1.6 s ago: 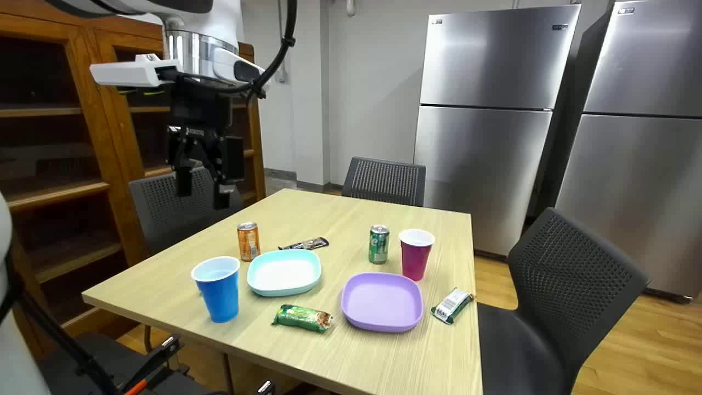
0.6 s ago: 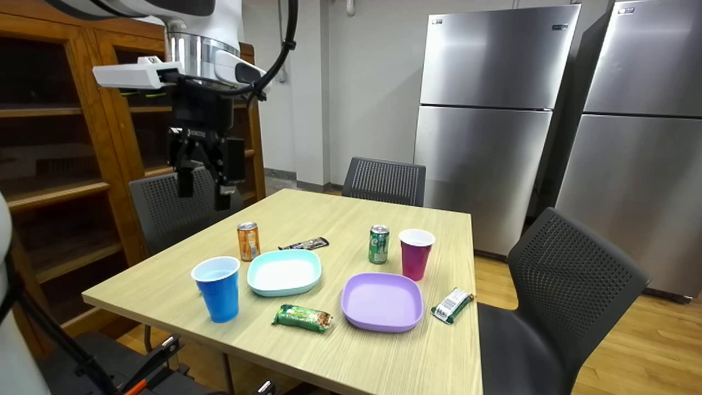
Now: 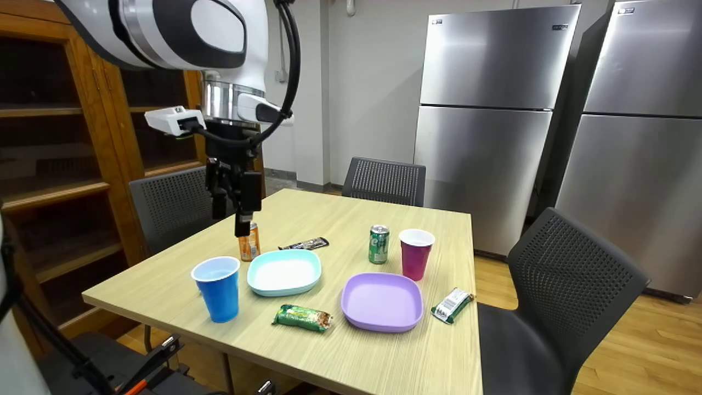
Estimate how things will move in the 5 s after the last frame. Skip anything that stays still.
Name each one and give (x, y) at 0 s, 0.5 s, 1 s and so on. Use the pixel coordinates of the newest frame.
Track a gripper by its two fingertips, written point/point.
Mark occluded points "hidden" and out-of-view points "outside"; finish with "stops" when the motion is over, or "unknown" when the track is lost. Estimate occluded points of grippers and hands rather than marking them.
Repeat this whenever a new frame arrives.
gripper: (244, 234)/(219, 219) (261, 263)/(249, 244) (276, 284)/(274, 263) (303, 301)/(305, 279) (310, 311)/(313, 290) (311, 311)/(314, 290) (305, 326)/(309, 303) (303, 333)/(310, 308) stops

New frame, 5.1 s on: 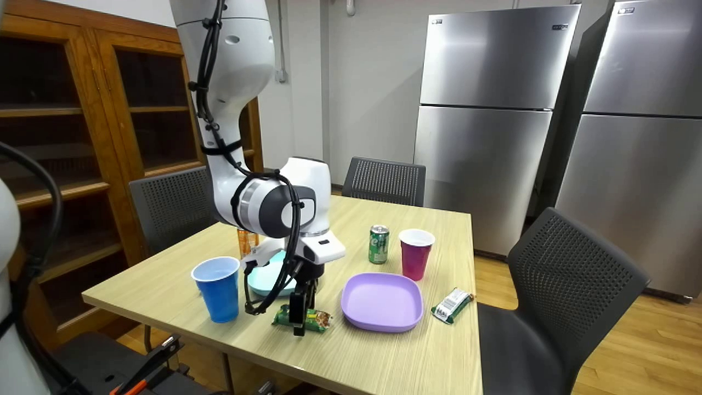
green snack bar: (303, 318) (303, 318) (303, 318) (305, 316) (316, 310) (337, 298) (362, 294) (379, 296) (381, 308) stops
gripper: (301, 334)/(308, 309) (299, 329)/(306, 305) (300, 327)/(304, 315) (302, 325)/(305, 316) (312, 318)/(315, 309) (336, 306)/(338, 297) (366, 297)/(366, 288) (381, 303)/(379, 295) (381, 317)/(379, 308) (384, 317)/(378, 299) (404, 305)/(394, 288)

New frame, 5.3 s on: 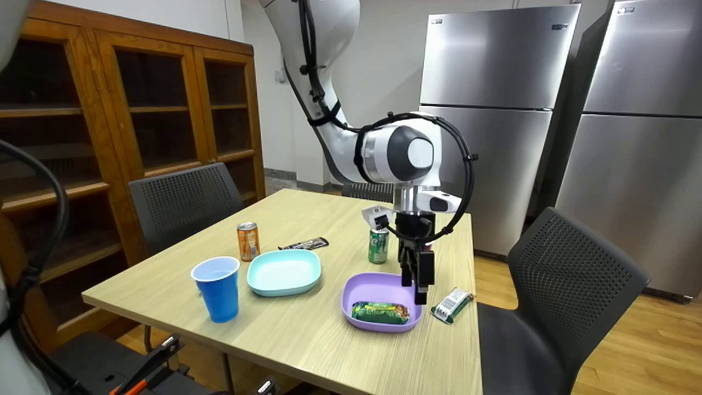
gripper: (422, 305)/(406, 288) (427, 308)/(409, 291) (426, 310)/(409, 293) (439, 306)/(421, 289) (460, 307)/(439, 290) (472, 309)/(450, 292) (476, 307)/(449, 291) (475, 313)/(445, 298) stops

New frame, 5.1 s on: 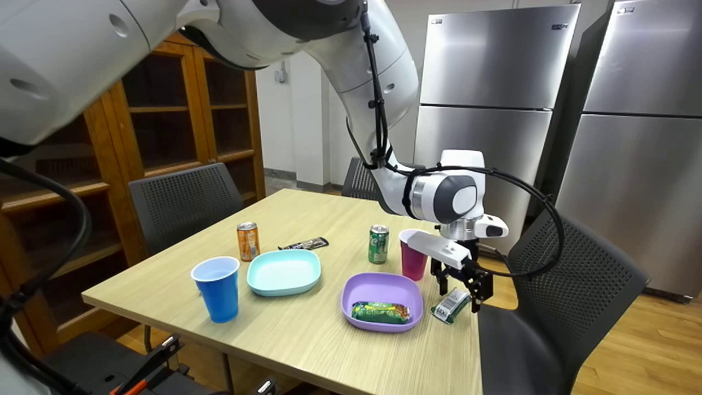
white and green snack bar: (452, 305) (456, 306) (461, 303) (463, 290) (443, 285) (412, 282) (388, 281) (381, 284) (380, 290) (378, 297) (378, 298)
gripper: (475, 312)/(444, 297) (465, 311)/(452, 305) (469, 308)/(457, 301) (474, 293)/(462, 285) (448, 290)/(439, 281) (412, 286)/(406, 277) (387, 285)/(384, 277) (380, 287)/(379, 279) (379, 295)/(378, 286) (377, 302)/(377, 293) (387, 295)/(384, 275)

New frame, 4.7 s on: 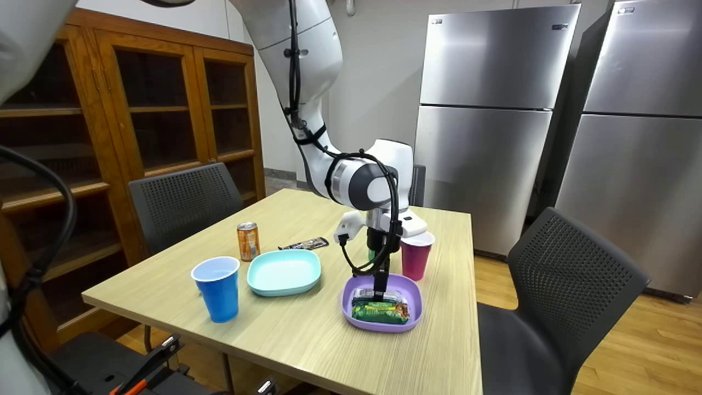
gripper: (379, 303)/(378, 290) (392, 288)/(387, 268) (397, 268)/(389, 250) (398, 262)/(389, 243) (394, 256)/(385, 238) (387, 237)/(379, 220) (388, 228)/(379, 212) (385, 231)/(376, 216) (386, 234)/(376, 220) (385, 240)/(376, 227) (384, 241)/(377, 230)

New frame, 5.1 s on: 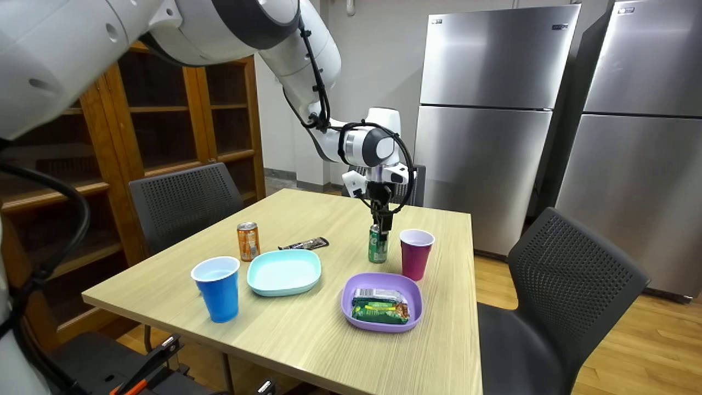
green soda can: (378, 245) (378, 242) (377, 228) (361, 225) (337, 230) (316, 238) (305, 248) (303, 254) (300, 260) stops
gripper: (384, 241)/(377, 231) (385, 239)/(378, 230) (384, 225)/(375, 216) (370, 221)/(359, 212) (345, 227)/(334, 218) (324, 232)/(312, 224) (314, 242)/(299, 234) (310, 248)/(295, 240) (308, 252)/(292, 245) (308, 255)/(290, 247) (313, 247)/(290, 236)

